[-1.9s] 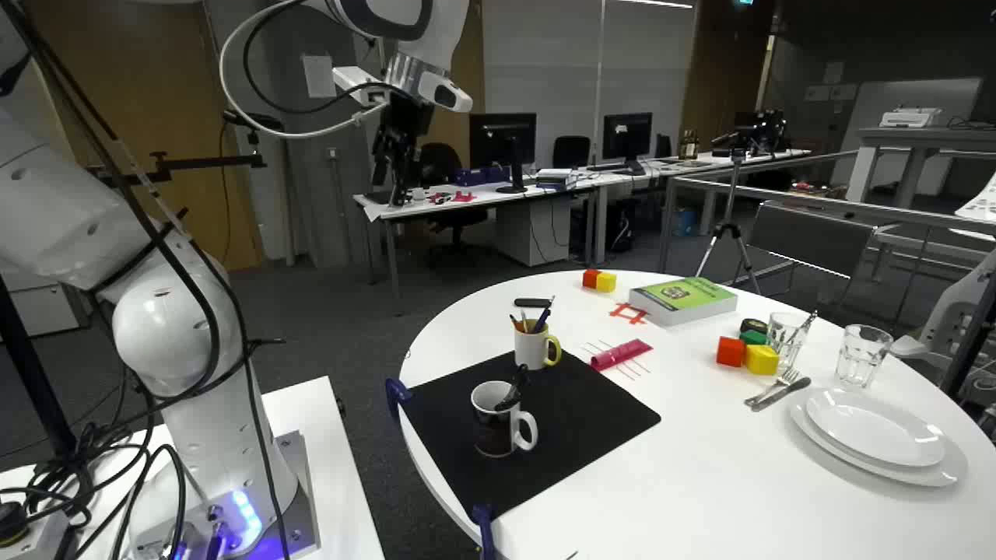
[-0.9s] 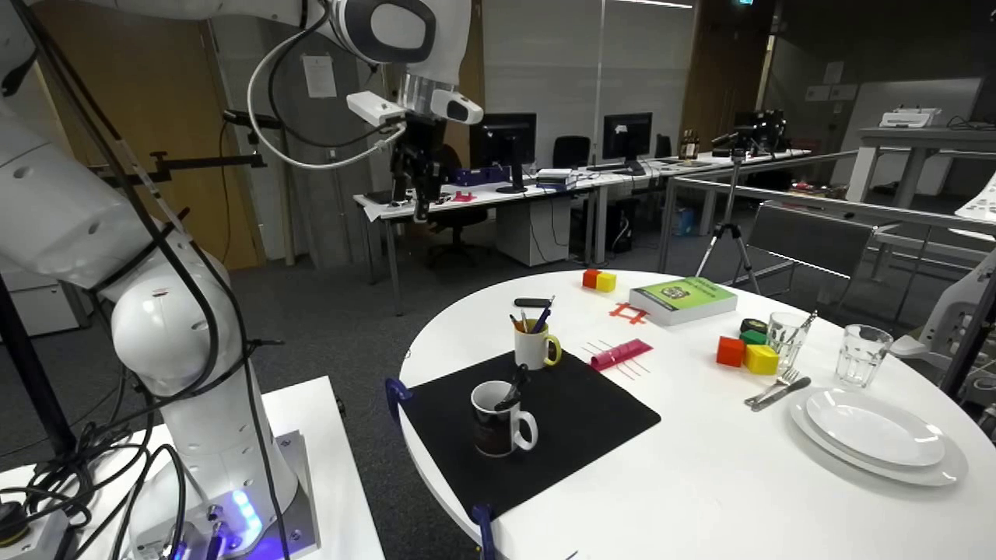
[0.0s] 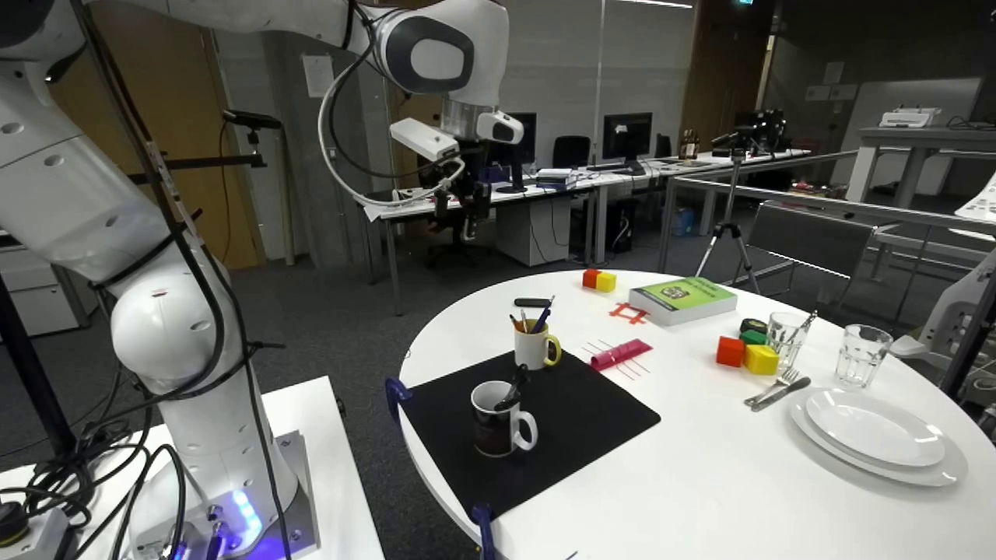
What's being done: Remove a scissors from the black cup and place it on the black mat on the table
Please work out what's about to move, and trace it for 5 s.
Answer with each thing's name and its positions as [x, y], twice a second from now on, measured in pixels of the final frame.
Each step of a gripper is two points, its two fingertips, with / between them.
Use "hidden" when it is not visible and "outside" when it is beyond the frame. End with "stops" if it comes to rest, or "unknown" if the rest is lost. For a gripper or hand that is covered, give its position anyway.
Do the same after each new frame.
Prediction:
gripper: [470, 239]/[443, 219] [501, 254]/[469, 233] [522, 269]/[486, 252] [522, 270]/[486, 253] [525, 271]/[488, 255] [548, 278]/[508, 265] [554, 296]/[510, 283] [562, 306]/[514, 299] [566, 314]/[517, 307] [564, 316]/[515, 310] [569, 327]/[520, 324]

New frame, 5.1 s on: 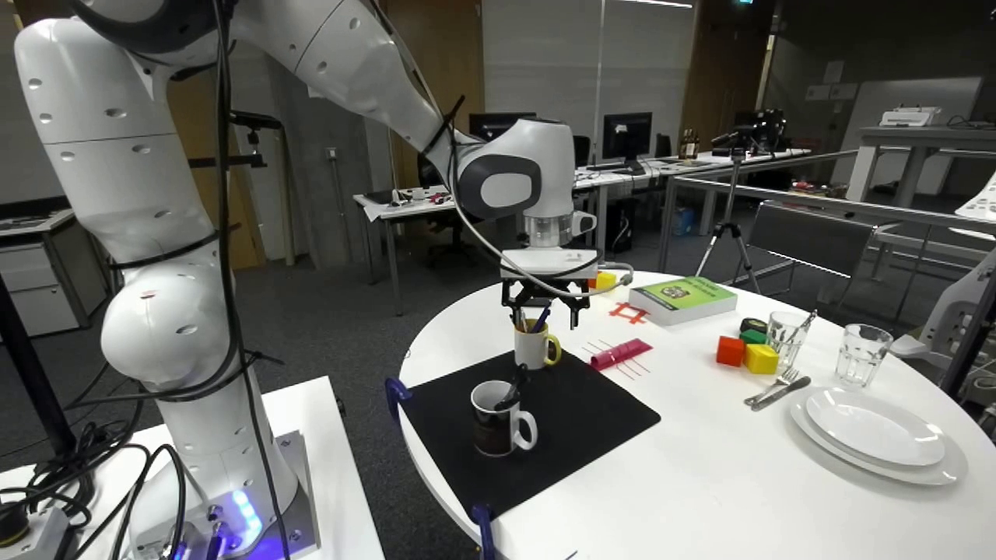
gripper: [572, 328]/[522, 327] [569, 334]/[520, 336] [565, 344]/[516, 345] [570, 355]/[522, 357] [564, 365]/[518, 366] [555, 374]/[508, 372] [550, 374]/[509, 372] [535, 378]/[521, 377] [524, 375]/[520, 374] stops

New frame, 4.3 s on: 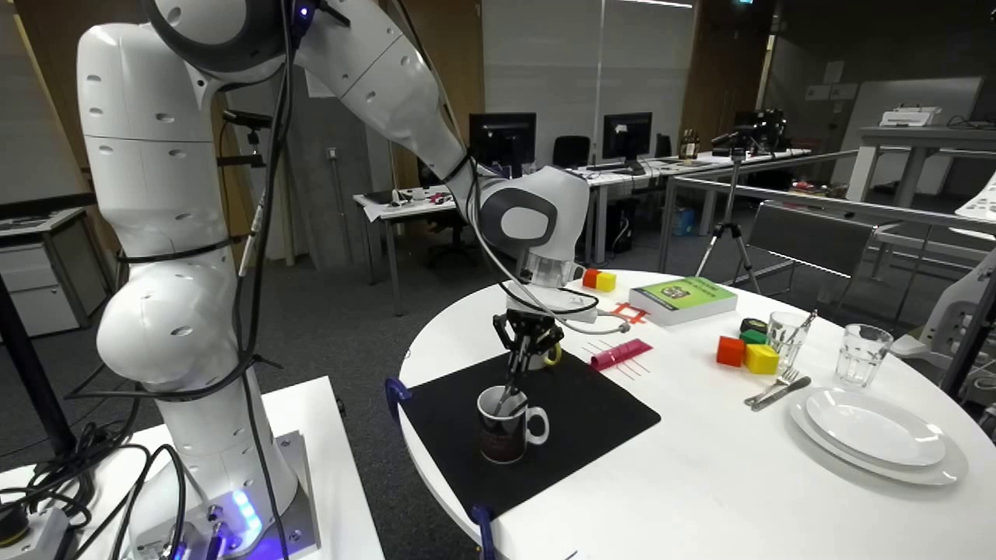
black-handled scissors: [507, 390] [516, 390] [524, 389] [533, 388] [543, 387] [551, 384] [556, 379] [561, 368] [566, 352] [569, 329] [570, 307]
black mug with white handle: [509, 425] [510, 424] [511, 424] [514, 423] [526, 420] [537, 417] [542, 415] stops
gripper: [521, 372]/[516, 372] [524, 369]/[519, 368] [537, 369]/[532, 368] [543, 368]/[538, 368] [553, 367]/[548, 367] [563, 363]/[558, 363] [566, 358]/[561, 358] [570, 347]/[565, 348] [575, 329]/[570, 330] [578, 309]/[573, 310] [574, 289]/[569, 290]

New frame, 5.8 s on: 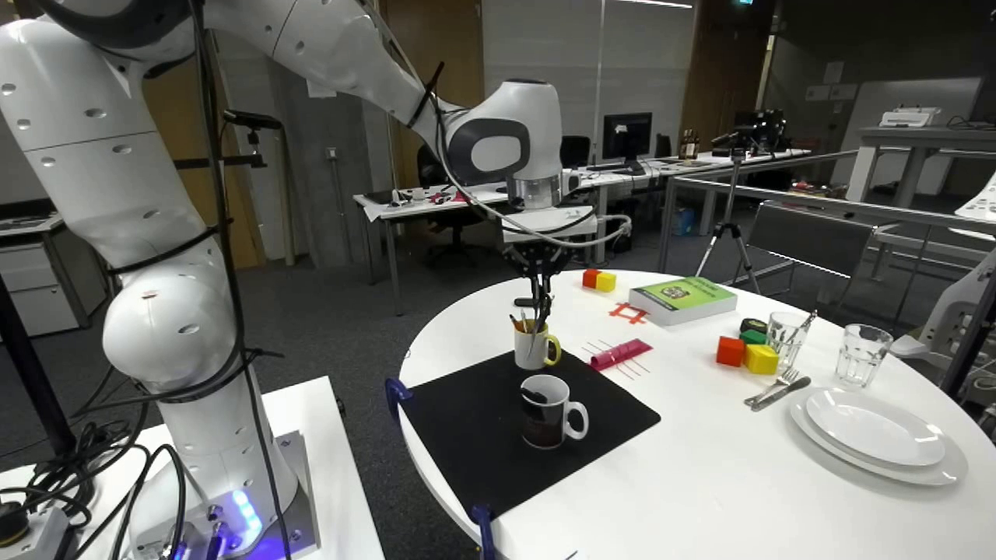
black-handled scissors: [537, 311] [517, 323] [519, 332] [518, 337] [510, 345] [510, 360] [521, 401] stops
gripper: [545, 296]/[540, 296] [525, 303]/[521, 303] [527, 312]/[523, 312] [530, 321]/[525, 321] [523, 331]/[519, 330] [525, 343]/[521, 342] [537, 342]/[518, 336] [560, 332]/[520, 321] [575, 316]/[533, 310] [594, 292]/[550, 291] [601, 286]/[555, 287]

